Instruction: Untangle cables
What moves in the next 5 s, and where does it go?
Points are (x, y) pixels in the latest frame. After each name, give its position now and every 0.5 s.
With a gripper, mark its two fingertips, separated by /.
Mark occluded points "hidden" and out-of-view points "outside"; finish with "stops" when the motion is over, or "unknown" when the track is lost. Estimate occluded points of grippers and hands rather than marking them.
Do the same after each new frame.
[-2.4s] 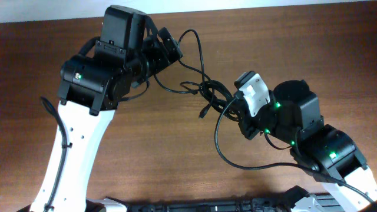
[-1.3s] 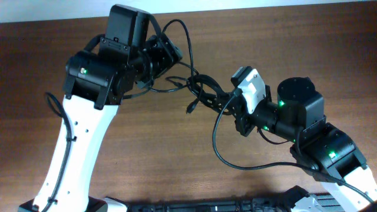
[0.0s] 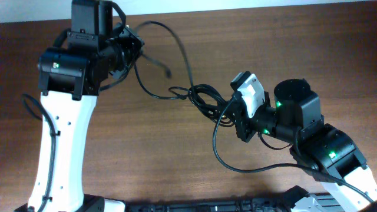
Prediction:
tangled black cables: (193, 87) (204, 81) (217, 64) (221, 64) (223, 68) (224, 69) (222, 77) (221, 80) (221, 82) (220, 80) (217, 77)
robot's left gripper: (137, 49)/(140, 45) (126, 72)/(151, 46) (161, 77)/(193, 64) (188, 80)/(215, 58) (202, 76)/(229, 53) (201, 77)/(227, 54) (213, 68)/(216, 66) (215, 67)/(215, 67) (212, 66)/(212, 65) (217, 68)/(218, 68) (212, 64)/(213, 64)
robot's right gripper: (220, 106)/(220, 105) (230, 98)/(231, 98) (246, 84)/(247, 84) (247, 83)/(247, 83) (244, 85)/(245, 85) (245, 86)/(246, 86) (244, 87)/(244, 87) (244, 90)/(245, 89) (239, 103)/(256, 94) (235, 101)/(247, 94) (242, 95)/(243, 95)

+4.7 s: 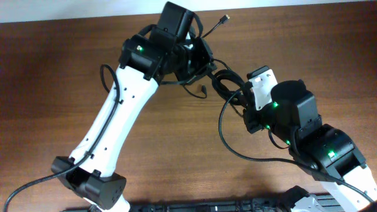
tangled black cables: (219, 79) (216, 75) (213, 79) (215, 75) (219, 72) (228, 77) (229, 79) (228, 82) (232, 86) (228, 91) (221, 96)
robot's left gripper: (215, 67)/(215, 67) (211, 63)/(212, 62) (192, 58)/(201, 46) (179, 71)/(200, 51) (192, 84)/(219, 71) (183, 92)/(210, 80) (186, 74)/(210, 56) (199, 83)/(226, 68) (200, 101)/(228, 91) (195, 93)/(225, 84) (194, 78)/(216, 77)
robot's right gripper: (243, 96)/(243, 96) (241, 95)/(242, 95) (245, 98)/(245, 98) (243, 93)/(244, 93) (243, 87)/(243, 87) (259, 81)/(260, 81) (255, 86)/(255, 86) (253, 85)/(253, 85) (262, 72)/(262, 72) (262, 76)/(262, 75) (250, 84)/(250, 84)

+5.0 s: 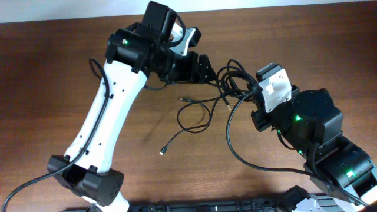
tangled black cables: (220, 97) (218, 99) (216, 102) (215, 102) (211, 105) (207, 104) (206, 104) (207, 104) (209, 102) (208, 97) (216, 86)
robot's left gripper: (195, 78)/(217, 77) (201, 77)/(223, 79) (208, 80)/(227, 83) (218, 85)/(227, 88) (224, 82)/(224, 82) (212, 71)/(212, 71) (167, 67)/(185, 64) (185, 64)/(206, 77) (188, 62)/(209, 80) (193, 63)/(212, 82) (195, 68)/(217, 83)
robot's right gripper: (249, 84)/(250, 84) (243, 88)/(244, 88) (231, 95)/(231, 95) (231, 95)/(232, 95) (224, 101)/(224, 101) (224, 101)/(224, 100) (226, 100)/(227, 100) (227, 101)/(227, 101) (230, 97)/(230, 97) (228, 89)/(228, 89) (241, 78)/(241, 78)

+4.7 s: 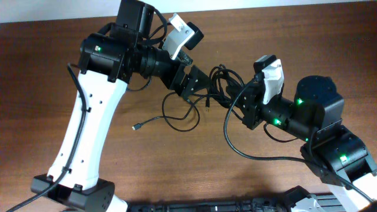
tangled black cables: (207, 96) (220, 81) (217, 87) (210, 97) (207, 97) (194, 81) (193, 70) (210, 73) (221, 79) stops
robot's left gripper: (193, 63)/(212, 82) (194, 71)/(218, 81) (201, 65)/(230, 78) (207, 66)/(226, 95) (219, 81)/(219, 81) (191, 62)/(191, 62) (177, 57)/(177, 57) (202, 67)/(202, 67) (209, 70)/(209, 70) (217, 73)/(217, 73) (219, 75)/(219, 75)
robot's right gripper: (229, 88)/(229, 87) (244, 75)/(244, 75) (243, 81)/(243, 81) (228, 91)/(228, 91) (221, 98)/(221, 98) (215, 107)/(234, 88) (226, 91)/(253, 83) (236, 79)/(265, 79) (235, 76)/(264, 77) (237, 72)/(267, 73) (225, 75)/(252, 67)

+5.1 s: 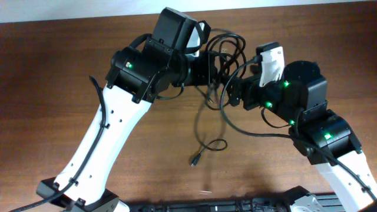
tangled black cables: (220, 80) (201, 72) (210, 74) (218, 76) (226, 78) (229, 76) (219, 74) (206, 64) (213, 75) (219, 86) (220, 94)
robot's left gripper: (216, 72)/(216, 72) (191, 57)/(191, 57) (199, 60)/(199, 60) (213, 66)/(213, 66) (220, 64)/(220, 64) (226, 65)/(226, 65) (206, 51)/(206, 51) (189, 43)/(189, 43) (206, 57)/(206, 57) (211, 68)/(211, 68) (176, 66)/(210, 66)
robot's right gripper: (221, 79)/(247, 68) (214, 87)/(232, 75) (212, 77)/(227, 69) (219, 70)/(234, 65) (226, 67)/(237, 63) (233, 65)/(233, 65) (223, 80)/(223, 80) (220, 90)/(235, 82) (222, 83)/(241, 74) (228, 74)/(228, 74) (230, 81)/(230, 80)

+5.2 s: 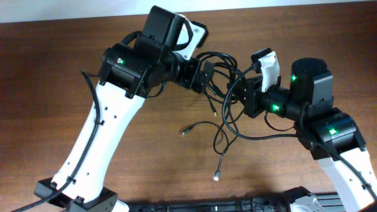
tangled black cables: (220, 97) (220, 100) (223, 99) (223, 96) (225, 97) (231, 98) (233, 98) (227, 94) (225, 90) (225, 85) (225, 81)
robot's left gripper: (183, 61)/(214, 76) (197, 55)/(218, 76) (213, 69)/(213, 69) (201, 64)/(201, 64) (213, 73)/(213, 73) (227, 82)/(227, 82) (221, 77)/(221, 77) (206, 69)/(206, 69) (194, 64)/(194, 64) (185, 59)/(185, 59) (209, 62)/(209, 62)
robot's right gripper: (230, 85)/(230, 84) (230, 90)/(230, 90) (234, 92)/(234, 92) (232, 101)/(250, 85) (234, 107)/(254, 77) (249, 87)/(251, 85) (250, 86)/(250, 85) (254, 93)/(254, 93) (278, 89)/(278, 88) (271, 97)/(309, 91) (249, 112)/(279, 88)

